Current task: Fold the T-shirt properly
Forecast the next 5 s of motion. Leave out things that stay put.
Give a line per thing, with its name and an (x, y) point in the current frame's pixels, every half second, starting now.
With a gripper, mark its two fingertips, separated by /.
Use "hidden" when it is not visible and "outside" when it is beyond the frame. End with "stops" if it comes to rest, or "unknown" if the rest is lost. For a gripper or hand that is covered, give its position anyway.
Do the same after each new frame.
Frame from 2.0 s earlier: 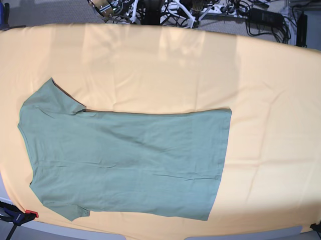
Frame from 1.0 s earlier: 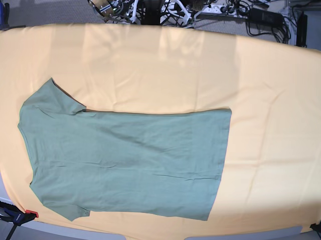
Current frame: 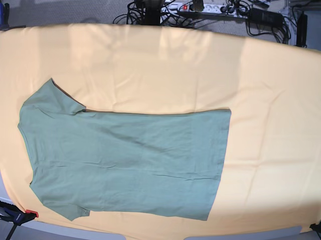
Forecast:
green T-shirt: (120, 158) (120, 158) (120, 158) (120, 158) (120, 158) (120, 159) (120, 160) (120, 160) (123, 156) (128, 134) (130, 114)
robot's left gripper: outside outside (232, 19)/(232, 19) (245, 78)/(245, 78) (237, 104)/(232, 90) (209, 129)/(207, 113) (204, 127)/(204, 125) (205, 127)/(205, 126) (213, 118)/(213, 117) (220, 85)/(220, 84) (227, 61)/(228, 59)
robot's right gripper: outside outside (80, 8)/(79, 8) (85, 75)/(84, 76) (75, 77)/(68, 83) (73, 78)/(61, 86) (65, 80)/(52, 92) (49, 93)/(47, 94) (38, 97)/(37, 98) (47, 67)/(46, 68) (47, 36)/(46, 37)

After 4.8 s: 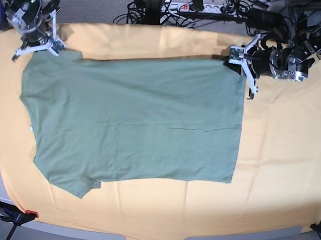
green T-shirt: (130, 120) (129, 104) (129, 108) (128, 112) (129, 117) (129, 119) stops
robot's left gripper: (224, 65)/(224, 64) (229, 55)/(229, 53) (228, 60)/(228, 58) (218, 105)/(218, 103) (217, 108)/(217, 107) (220, 119)/(219, 118) (234, 128)/(230, 110) (240, 114)/(238, 95) (237, 113)/(235, 95) (228, 98)/(229, 81) (229, 105)/(229, 88)
robot's right gripper: (46, 48)/(45, 48) (52, 21)/(51, 22) (52, 45)/(51, 46) (55, 81)/(54, 82) (50, 101)/(49, 102) (50, 103)/(50, 103) (54, 99)/(42, 111) (51, 60)/(41, 74) (40, 67)/(38, 69) (38, 69)/(37, 71) (39, 66)/(33, 73)

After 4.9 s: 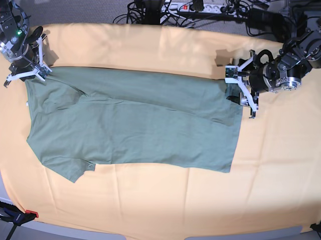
green T-shirt: (129, 119) (129, 119) (129, 119) (129, 119) (129, 119) (129, 120) (129, 111) (131, 101) (131, 86) (131, 83) (131, 80)
robot's left gripper: (227, 100)/(228, 83) (228, 100)/(230, 82) (232, 97)/(235, 80) (232, 102)/(233, 86) (233, 93)/(234, 90) (235, 97)/(235, 96) (240, 88)/(240, 87) (243, 70)/(243, 69) (245, 56)/(245, 54) (246, 52)/(246, 50) (248, 69)/(249, 51)
robot's right gripper: (39, 66)/(33, 73) (39, 66)/(33, 74) (39, 66)/(33, 74) (39, 66)/(33, 74) (39, 66)/(33, 74) (32, 72)/(31, 74) (34, 68)/(33, 69) (35, 48)/(35, 50) (35, 33)/(34, 35) (33, 29)/(32, 31) (34, 46)/(25, 62)

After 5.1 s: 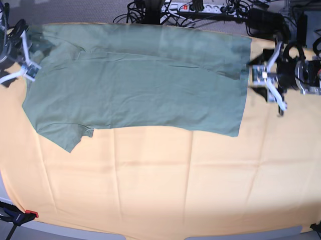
green T-shirt: (131, 79) (131, 79) (131, 79) (131, 79) (131, 80) (131, 80) (133, 87) (135, 93) (136, 101) (135, 106) (134, 102)
robot's left gripper: (249, 86)/(248, 67) (263, 148)/(253, 138) (249, 136)/(241, 133) (224, 129)/(219, 127) (221, 131)/(221, 131) (219, 131)/(219, 131) (219, 130)/(219, 130) (220, 133)/(220, 133) (227, 160)/(226, 160) (219, 150)/(218, 150) (210, 134)/(210, 133)
robot's right gripper: (28, 59)/(18, 75) (19, 74)/(7, 89) (20, 77)/(7, 91) (20, 77)/(8, 92) (32, 114)/(16, 120) (33, 145)/(22, 143) (46, 136)/(39, 133) (46, 140)/(45, 140) (39, 160)/(37, 160) (49, 149)/(47, 149) (45, 143)/(44, 143)

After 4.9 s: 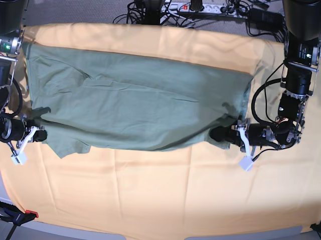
green T-shirt: (134, 103) (132, 97) (131, 94) (131, 92) (131, 90) (131, 88) (131, 87) (132, 86) stops
robot's left gripper: (212, 137)/(212, 137) (215, 127)/(214, 127) (210, 119)/(210, 118) (225, 116)/(225, 115) (228, 117)/(228, 117) (233, 116)/(232, 116) (232, 104)/(227, 93) stops
robot's right gripper: (47, 143)/(45, 143) (43, 141)/(41, 141) (45, 130)/(44, 131) (47, 127)/(45, 127) (45, 129)/(43, 130) (44, 125)/(43, 125) (50, 119)/(40, 122) (65, 127)/(54, 131) (68, 125)/(67, 126) (66, 122)/(66, 122) (59, 88)/(59, 88)

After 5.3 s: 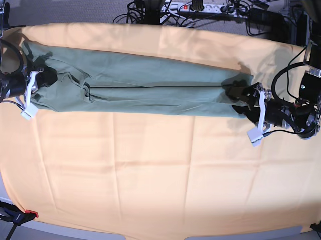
green T-shirt: (131, 83) (131, 83) (131, 83) (132, 84) (132, 85) (132, 85) (132, 85) (131, 85) (123, 85) (109, 85) (107, 85)
robot's left gripper: (233, 106)/(227, 94) (243, 127)/(236, 115) (278, 142)/(269, 135) (268, 113)/(261, 108) (266, 109)/(256, 107) (247, 101)/(237, 97) (238, 95)/(237, 95) (235, 99)/(234, 99) (210, 101)/(210, 100) (166, 98)/(166, 97) (153, 104)/(149, 93)
robot's right gripper: (58, 82)/(57, 82) (53, 73)/(48, 77) (48, 95)/(48, 95) (59, 93)/(58, 93) (59, 89)/(58, 89) stops

